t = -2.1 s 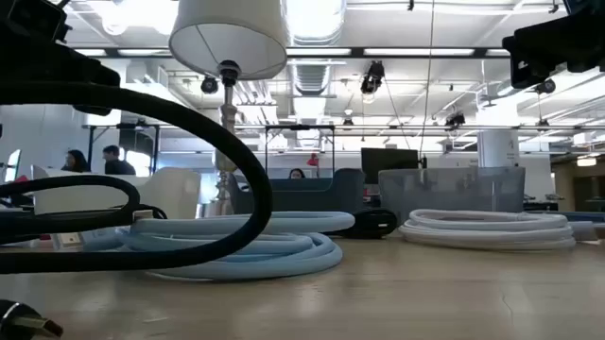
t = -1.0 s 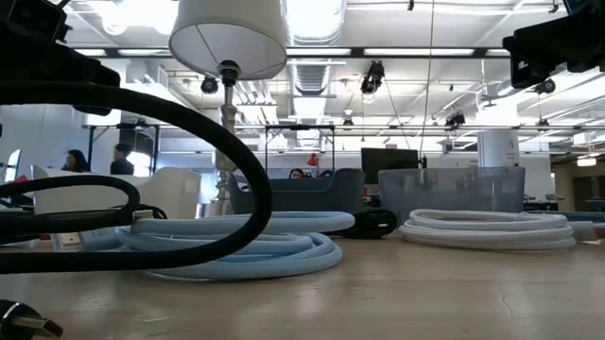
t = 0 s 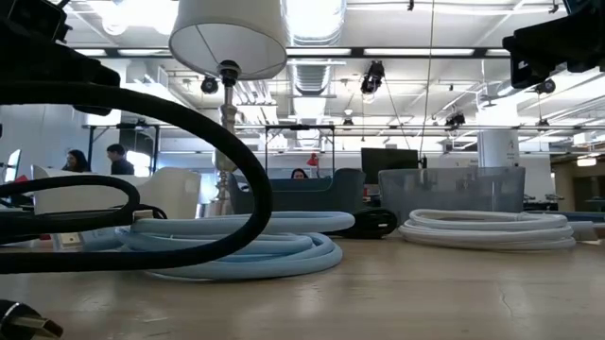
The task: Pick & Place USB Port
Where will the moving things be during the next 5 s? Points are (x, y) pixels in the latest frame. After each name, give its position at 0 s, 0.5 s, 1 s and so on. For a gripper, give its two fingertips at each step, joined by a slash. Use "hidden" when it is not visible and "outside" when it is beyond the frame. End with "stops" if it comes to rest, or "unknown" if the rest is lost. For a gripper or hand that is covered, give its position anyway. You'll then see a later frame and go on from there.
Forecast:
robot's left gripper: (92, 78)/(65, 67) (92, 78)/(66, 67) (92, 78)/(66, 67) (92, 78)/(65, 67) (92, 78)/(65, 67) (92, 79)/(66, 67) (92, 78)/(66, 67) (92, 78)/(66, 67) (92, 78)/(65, 67) (92, 78)/(65, 67) (110, 63)/(87, 52)
robot's right gripper: (512, 41)/(504, 45) (513, 40)/(503, 46) (512, 41)/(504, 45) (513, 40)/(503, 45) (512, 37)/(504, 41) outside/(501, 4) (477, 1)/(465, 16) (448, 30)/(442, 44) (443, 41)/(438, 55) (443, 24)/(438, 39) (402, 2)/(398, 17)

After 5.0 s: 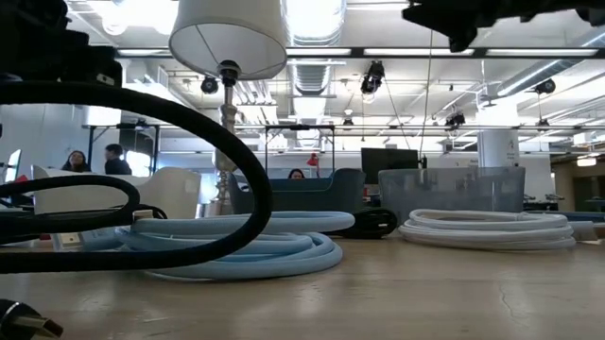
light blue coiled cable: (216, 246) (216, 246) (216, 246) (216, 246) (216, 246) (216, 246) (223, 189) (250, 114) (280, 116) (296, 147) (294, 181)
black braided HDMI cable: (118, 196) (118, 196) (118, 196) (118, 196) (118, 196) (118, 196) (104, 194) (85, 188) stops
robot's left gripper: (110, 63)/(87, 52) (131, 58)/(116, 46) (140, 18)/(129, 3) (195, 34)/(187, 18) (240, 129)/(234, 115) (237, 234)/(235, 230) (230, 214)/(230, 213) (260, 104)/(260, 103) (275, 81)/(276, 82) (282, 134)/(283, 135) (281, 160)/(283, 163)
robot's right gripper: (402, 2)/(398, 17) (373, 52)/(373, 65) (351, 81)/(353, 92) (335, 78)/(337, 90) (337, 78)/(338, 90) (339, 84)/(340, 95) (339, 85)/(340, 95) (348, 85)/(347, 93) (372, 63)/(370, 75) (368, 89)/(367, 99) (367, 131)/(366, 137)

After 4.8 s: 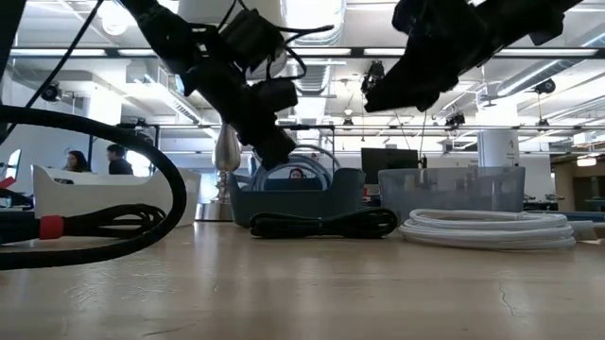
light blue coiled cable: (294, 176) (294, 188) (294, 195) stops
black bundled cable: (323, 224) (323, 224) (323, 224) (327, 223) (335, 221) (347, 203) (373, 176) (402, 108) (431, 101) (443, 152) (451, 193)
white coiled cable: (490, 230) (490, 230) (490, 230) (490, 230) (492, 230) (503, 230) stops
robot's left gripper: (282, 156)/(283, 158) (280, 155)/(284, 161) (285, 142)/(292, 149) (285, 142)/(292, 149) (293, 134)/(299, 141) stops
robot's right gripper: (367, 104)/(366, 113) (354, 158)/(354, 163) (344, 208)/(342, 208) (341, 235)/(340, 232) (352, 231)/(352, 230) (372, 209)/(371, 208) (396, 182)/(395, 182) (423, 102)/(421, 104) (453, 115)/(454, 116) (457, 162)/(460, 162) (457, 189)/(462, 186)

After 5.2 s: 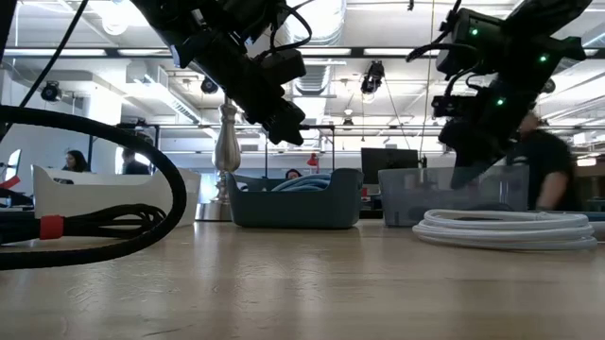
black cable with red strap: (68, 225) (68, 225) (68, 225) (68, 225) (68, 225) (74, 225) (112, 196) (220, 86) (294, 20) (298, 15) (302, 26)
robot's left gripper: (292, 133)/(298, 140) (293, 132)/(299, 138) (286, 91)/(289, 91) (191, 123)/(185, 111) (110, 194)/(106, 192) (116, 232)/(118, 229) (164, 189)/(164, 189) (267, 63)/(267, 61) outside outside outside
robot's right gripper: (454, 188)/(459, 185) (451, 184)/(458, 181) (446, 170)/(453, 169) (401, 128)/(409, 131) (398, 124)/(406, 128) (397, 123)/(405, 127) (378, 92)/(381, 101) (366, 63)/(361, 80) (337, 57)/(332, 74) (304, 32)/(301, 53) (285, 48)/(282, 65)

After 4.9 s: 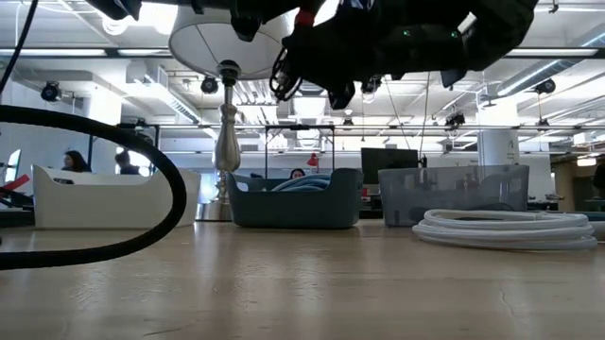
black cable with red strap: (302, 25) (302, 38) (322, 47) (385, 63) (415, 120) (440, 175) (445, 192) stops
robot's left gripper: outside (317, 7)/(318, 4) (313, 26)/(315, 21) (302, 66)/(306, 59) (298, 78)/(302, 71) (297, 79)/(301, 72) (297, 80)/(301, 73) (295, 83)/(299, 76) (298, 76)/(300, 62) outside (239, 0)/outside
robot's right gripper: (283, 46)/(281, 64) (288, 64)/(287, 67) (319, 75)/(319, 78) (393, 95)/(394, 96) (432, 142)/(433, 142) (458, 192)/(458, 191) (467, 210)/(467, 208) (462, 201)/(464, 197) (420, 138)/(426, 140) (377, 121)/(383, 127) (371, 141)/(375, 146)

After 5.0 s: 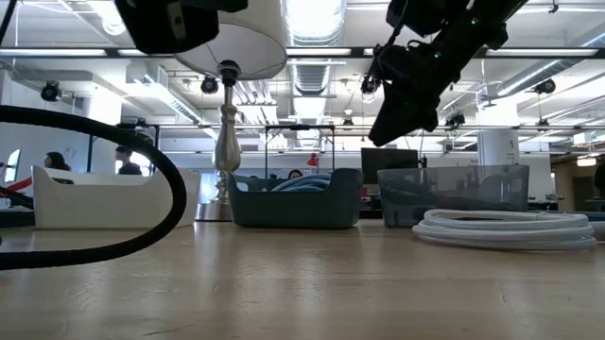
black braided HDMI cable: (85, 188) (65, 201) (40, 195) (40, 195) (40, 195) (70, 192) (216, 161) (331, 106) (367, 85) (374, 81) (380, 80)
robot's left gripper: (239, 0)/outside outside outside/(18, 14) outside outside (64, 157)/(64, 157) (274, 87)/(275, 87) (345, 51)/(346, 51) (371, 34)/(371, 34) (382, 25)/(383, 25) (381, 27)/(382, 27)
robot's right gripper: (371, 141)/(375, 146) (386, 135)/(385, 141) (386, 131)/(384, 137) (386, 131)/(384, 137) (388, 131)/(386, 137) (388, 127)/(385, 133) (418, 74)/(412, 82) (421, 38)/(411, 50) (397, 90)/(394, 98) (376, 97)/(375, 104) (381, 106)/(381, 107)

